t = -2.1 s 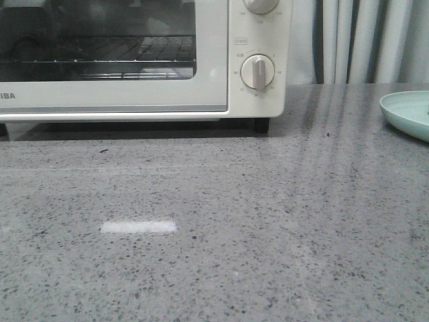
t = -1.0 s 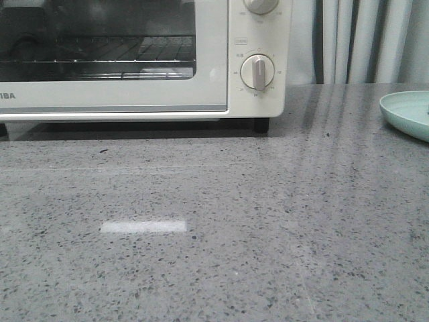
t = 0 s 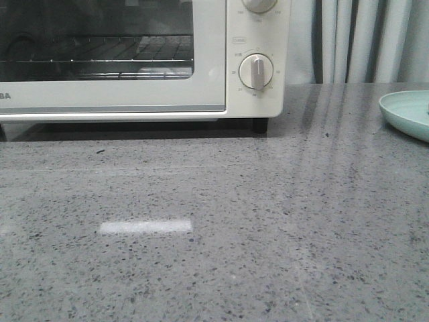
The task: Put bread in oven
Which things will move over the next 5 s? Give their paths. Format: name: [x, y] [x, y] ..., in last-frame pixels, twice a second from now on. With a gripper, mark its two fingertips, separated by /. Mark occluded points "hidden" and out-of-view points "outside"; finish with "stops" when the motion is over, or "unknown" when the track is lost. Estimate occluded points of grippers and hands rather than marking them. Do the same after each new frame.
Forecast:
oven door with glass window: [113, 56] [113, 56] [113, 56] [113, 56] [113, 56] [113, 80] [113, 140] [113, 152] stops

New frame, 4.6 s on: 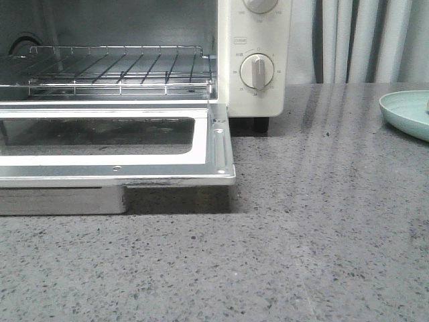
golden croissant: [428, 107] hidden hidden [39, 34] [65, 27] [82, 33] [81, 50] stops
black gripper: outside outside outside [44, 36]/[67, 27] [80, 32]/[99, 25] outside outside outside outside outside outside

